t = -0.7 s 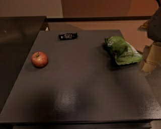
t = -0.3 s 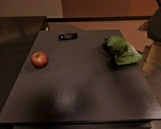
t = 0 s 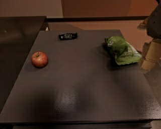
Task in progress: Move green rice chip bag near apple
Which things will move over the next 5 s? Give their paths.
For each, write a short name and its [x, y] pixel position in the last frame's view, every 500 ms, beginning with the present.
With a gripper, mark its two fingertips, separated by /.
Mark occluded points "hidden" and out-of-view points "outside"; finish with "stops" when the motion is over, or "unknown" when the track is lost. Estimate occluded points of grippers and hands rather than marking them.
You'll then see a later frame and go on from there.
green rice chip bag: [123, 51] [123, 51] [123, 51] [123, 51] [123, 50] [124, 49] [123, 47] [120, 46] [111, 46] [101, 48] [93, 52]
robot gripper: [142, 72]/[138, 27] [136, 64]/[136, 27] [131, 61]/[135, 30] [126, 61]/[133, 35] [122, 59]/[130, 37] [119, 58]/[127, 40] [119, 56]/[124, 46] [118, 54]/[120, 49] [113, 51]/[114, 47] [106, 49]/[108, 46] [98, 52]/[100, 49]

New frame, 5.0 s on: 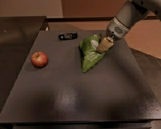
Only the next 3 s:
green rice chip bag: [93, 52] [83, 55] [75, 56] [68, 57] [64, 57] [62, 57] [60, 56]
robot gripper: [98, 52]/[100, 49] [89, 54]/[91, 51] [81, 55]/[83, 51] [75, 54]/[77, 51] [71, 54]/[72, 51] [69, 57]/[71, 50] [69, 62]/[71, 43]

